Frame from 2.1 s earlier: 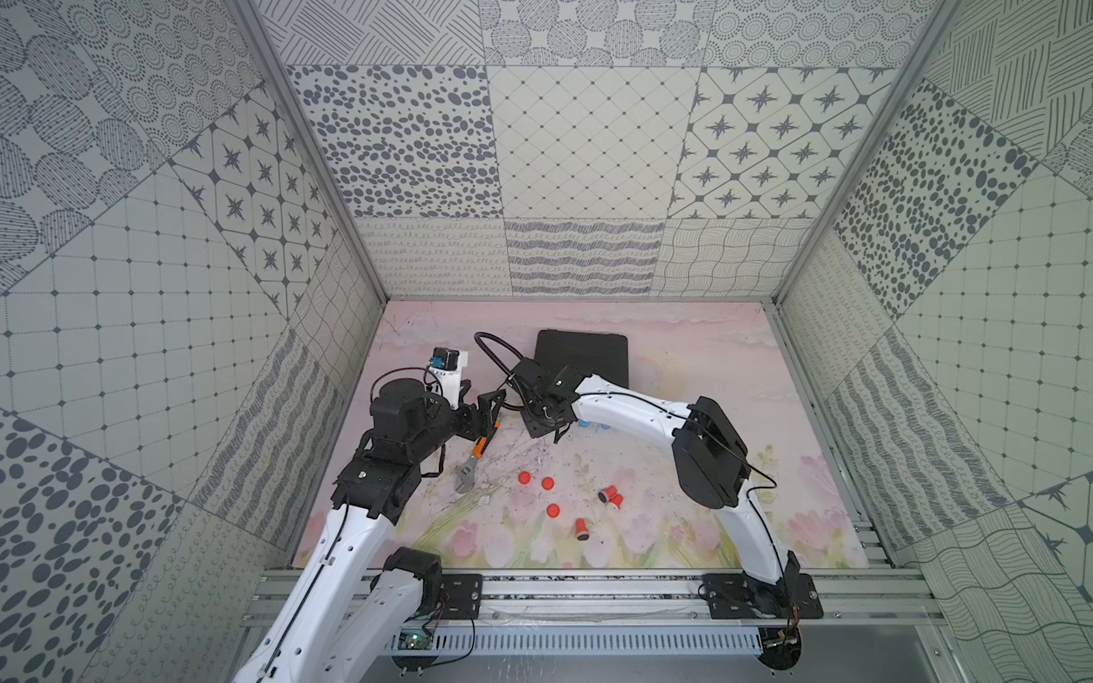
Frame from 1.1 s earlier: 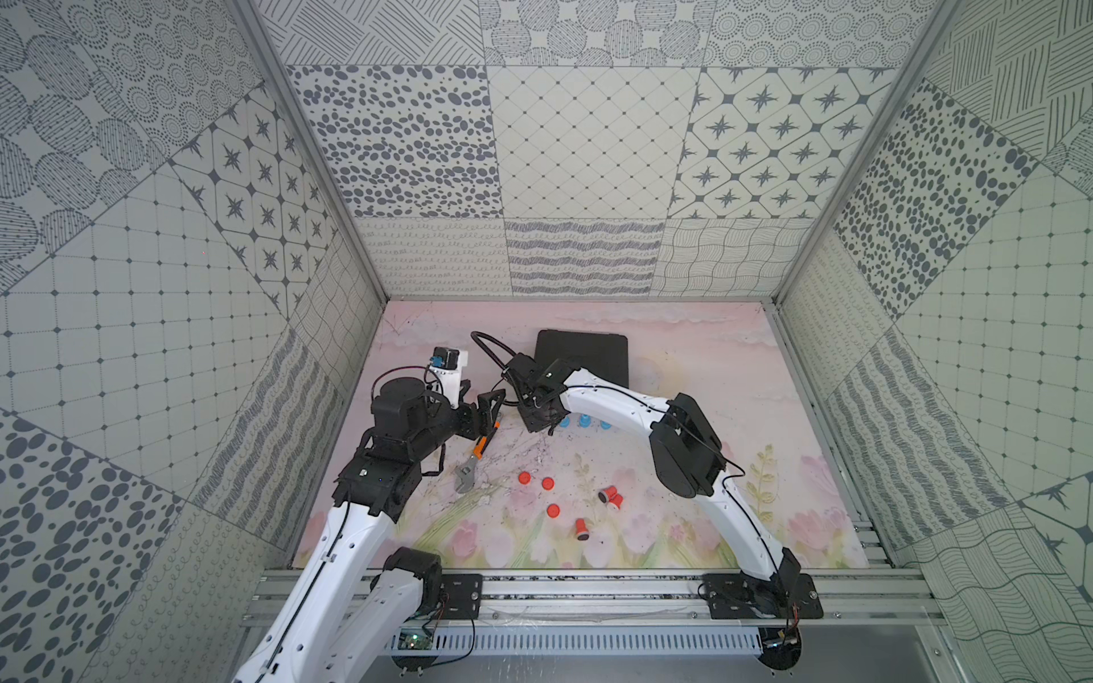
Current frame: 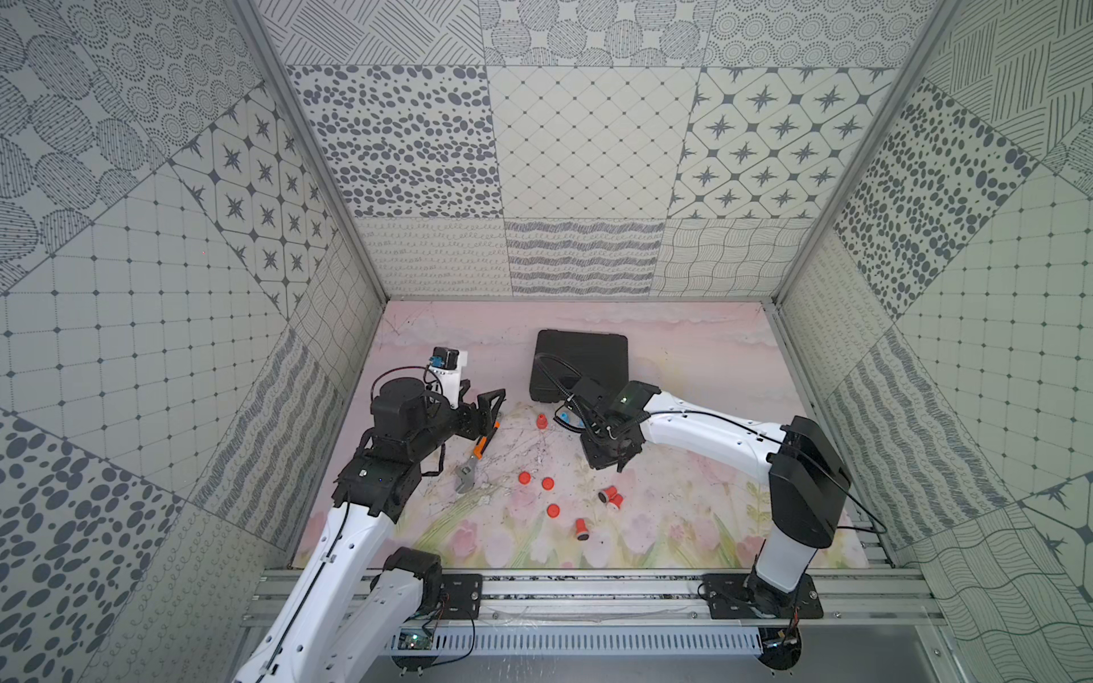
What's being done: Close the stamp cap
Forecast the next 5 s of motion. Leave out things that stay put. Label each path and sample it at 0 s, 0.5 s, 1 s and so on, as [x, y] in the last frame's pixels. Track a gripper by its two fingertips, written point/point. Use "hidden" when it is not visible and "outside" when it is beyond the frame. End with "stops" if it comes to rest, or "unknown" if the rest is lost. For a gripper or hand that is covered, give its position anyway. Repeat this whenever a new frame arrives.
red stamp: [581, 529] [581, 529] [581, 529] [581, 529] [581, 529] [581, 505] [579, 443] [574, 400] [568, 384] stops
robot's left gripper: [471, 383]/[503, 392] [470, 383]/[503, 392] [470, 383]/[503, 392] [471, 385]/[503, 393] [471, 385]/[503, 393] [473, 386]/[504, 395] [511, 389]/[537, 402] [549, 393]/[570, 407] [559, 384]/[574, 392] [565, 380]/[573, 384] [563, 377]/[574, 383]
robot's right gripper: [596, 460]/[609, 456] [585, 502]/[600, 498] [574, 518]/[589, 515] [572, 525]/[585, 522] [573, 527]/[582, 525] [576, 511]/[584, 511] [572, 429]/[578, 432] [578, 382]/[581, 387] [569, 373]/[571, 378] stops

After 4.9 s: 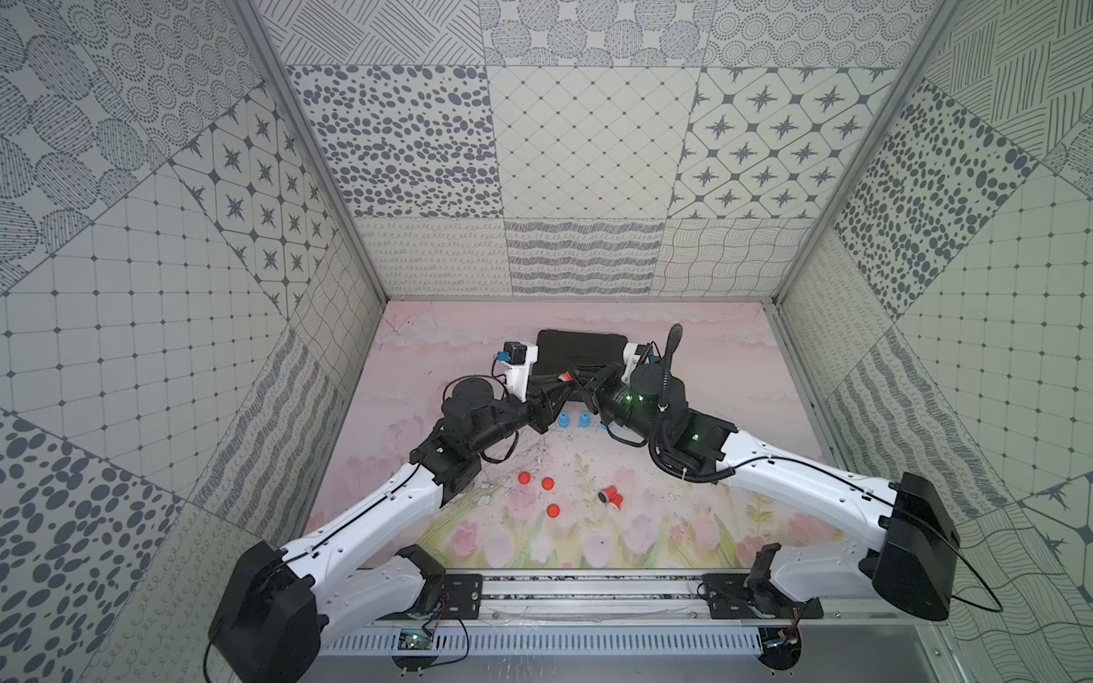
red stamp: [565, 379] [563, 378] [555, 365] [545, 350] [547, 363] [551, 386] [557, 409] [560, 419] stops
robot's left gripper: [563, 378]/[574, 384] [564, 378]/[572, 382] [554, 366]/[562, 370] [544, 353]/[548, 354] [547, 366]/[548, 368] [550, 387]/[549, 390] [559, 413]/[556, 417] [560, 421]/[556, 426] stops
robot's right gripper: [568, 369]/[570, 374] [567, 370]/[569, 375] [579, 355]/[586, 363] [581, 381]/[592, 365] [582, 414]/[587, 386] [574, 434]/[577, 399] [550, 429]/[551, 404] stops

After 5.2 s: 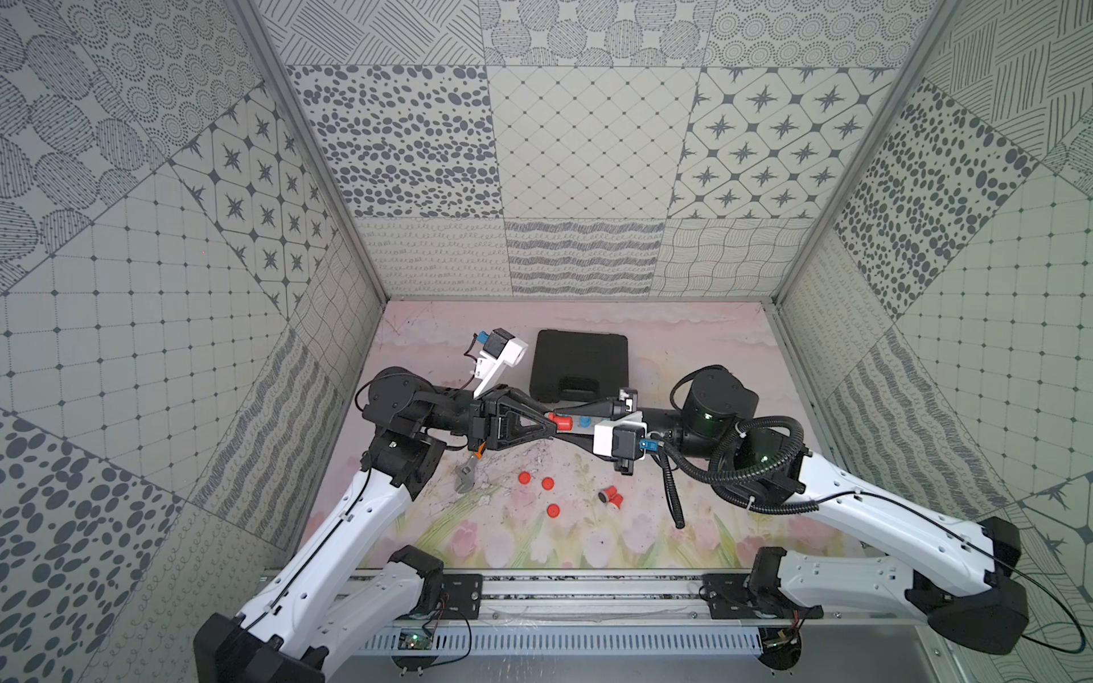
robot's left gripper: [560, 423]/[556, 429] [561, 423]/[557, 428] [561, 421]/[556, 428] [536, 381]/[539, 395] [500, 375]/[518, 382] [469, 382]/[492, 387] [455, 386]/[480, 391] stops
robot's right gripper: [553, 432]/[554, 412] [556, 431]/[557, 415] [556, 429]/[557, 416] [556, 425]/[559, 414] [553, 443]/[559, 438] [544, 471]/[551, 470] [541, 477]/[548, 475] [545, 481]/[553, 479] [551, 483]/[558, 481] [563, 490]/[570, 486] [565, 486]/[571, 482]

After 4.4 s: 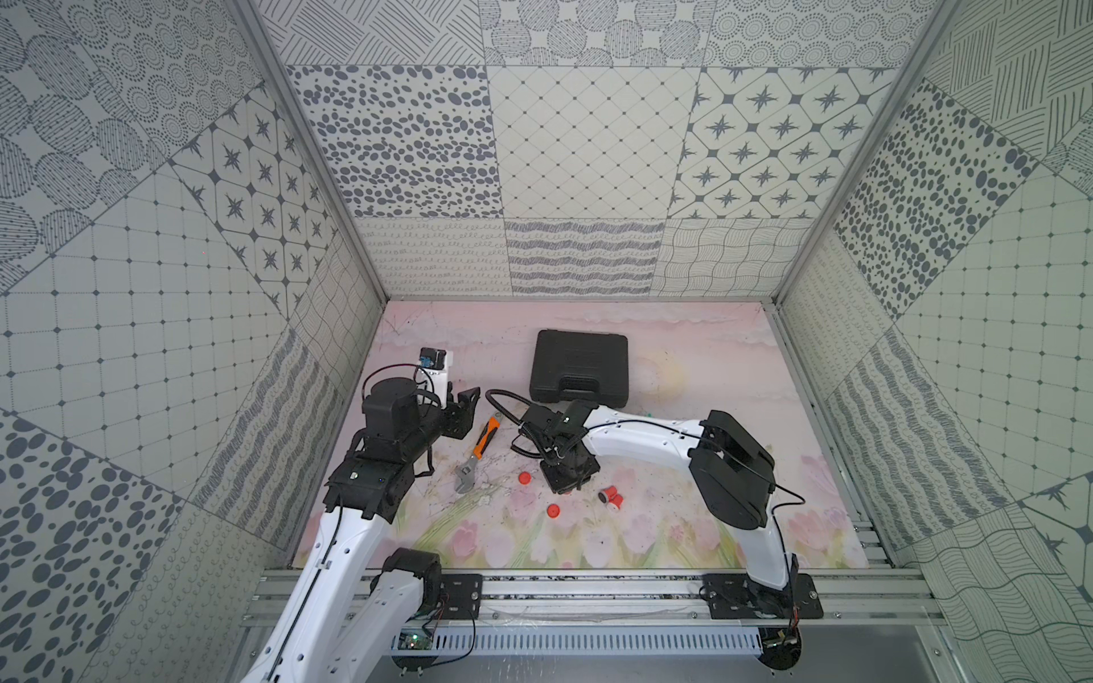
red stamp: hidden hidden [606, 452] [650, 441] [652, 439] [652, 439] [652, 439] hidden hidden hidden hidden
red round stamp cap: hidden hidden [606, 455] [650, 444] [652, 443] [652, 442] [652, 442] hidden hidden hidden hidden
robot's right gripper: [563, 488]/[570, 485] [564, 489]/[571, 485] [606, 451]/[613, 449] [648, 440]/[655, 439] [648, 438]/[658, 437] [651, 433]/[665, 432] [629, 429]/[643, 426] [608, 469]/[623, 465] [600, 493]/[615, 487] [615, 484]/[620, 470] [622, 494]/[618, 479]

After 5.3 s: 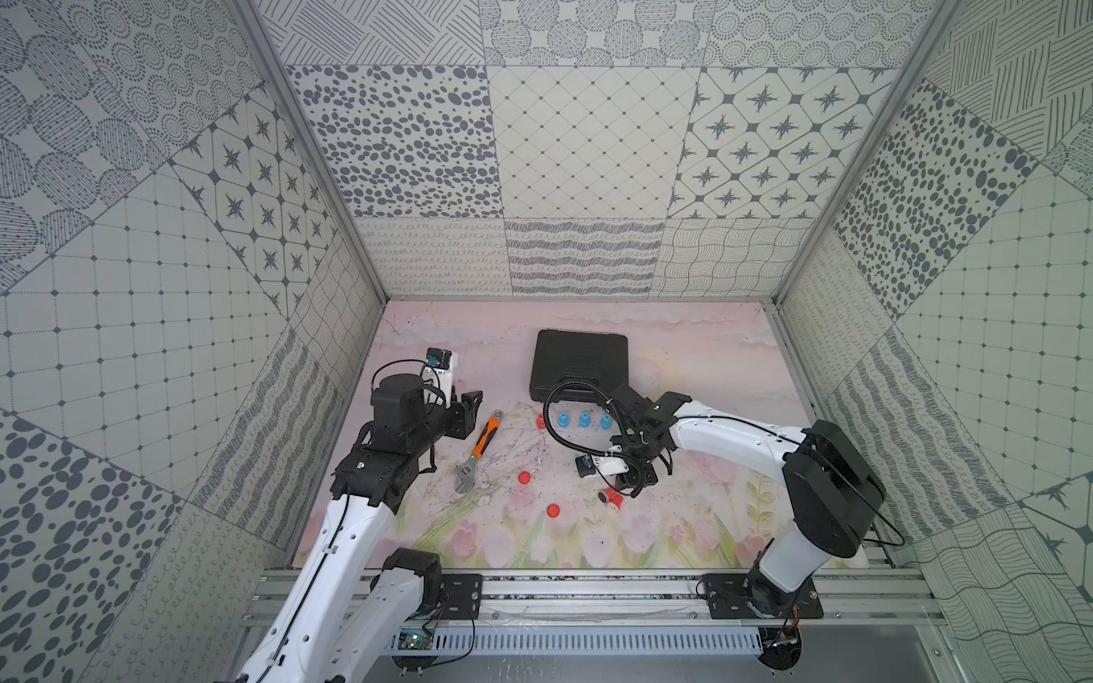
robot's left gripper: [456, 389]/[480, 394] [456, 390]/[481, 394] [456, 390]/[481, 394] [456, 390]/[481, 394] [458, 391]/[482, 395] [507, 406]/[527, 409] [554, 426]/[571, 428] [569, 428]/[580, 429] stops
robot's right gripper: [617, 491]/[612, 477] [611, 494]/[605, 481] [604, 495]/[599, 482] [602, 497]/[598, 486] [597, 493]/[595, 485] [574, 463]/[573, 454] [568, 440]/[568, 430] [574, 438]/[574, 428] stops

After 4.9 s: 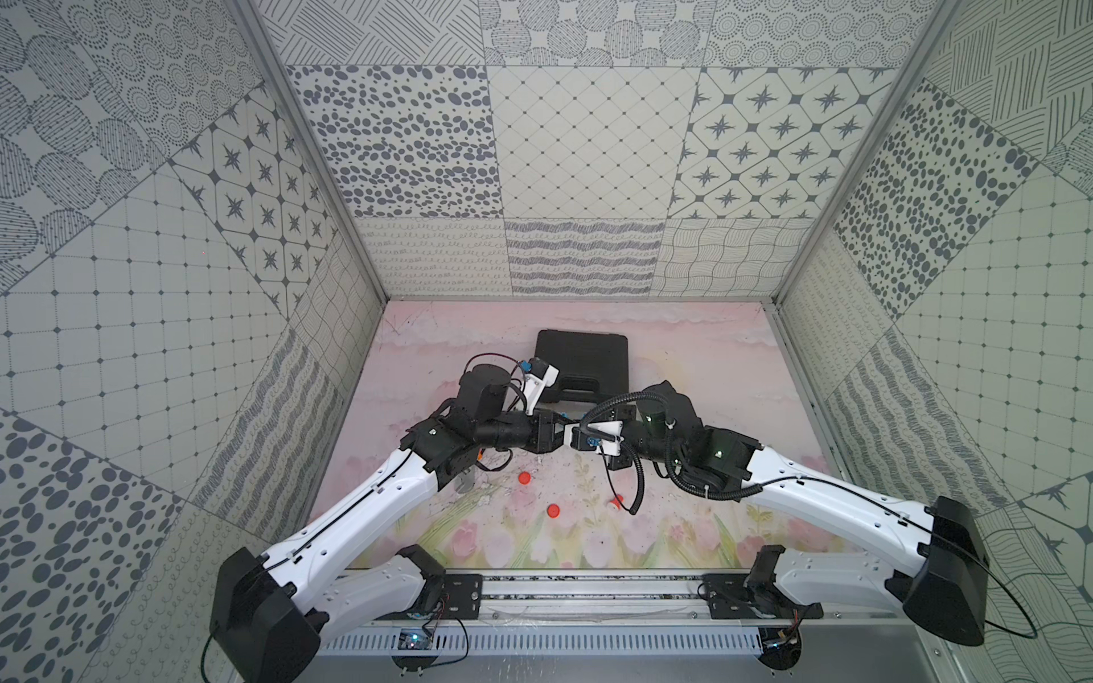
red stamp: hidden [591, 410] [599, 406] [600, 407] [597, 410] [593, 409] [568, 416] [552, 448] [549, 491] hidden hidden
robot's left gripper: [575, 429]/[582, 431] [588, 410]/[592, 414] [601, 402]/[599, 407] [600, 409]/[596, 413] [599, 410]/[595, 416] [598, 411]/[593, 417] [541, 378]/[545, 386] [500, 376]/[515, 380] [473, 395]/[494, 398] [463, 396]/[485, 400] [462, 396]/[484, 400]
robot's right gripper: [573, 434]/[573, 425] [588, 433]/[594, 404] [598, 436]/[604, 407] [590, 421]/[595, 397] [589, 420]/[593, 402] [589, 419]/[591, 406] [565, 419]/[568, 408] [543, 439]/[549, 433] [545, 499]/[552, 496] [550, 505]/[557, 503] [549, 510]/[556, 508]

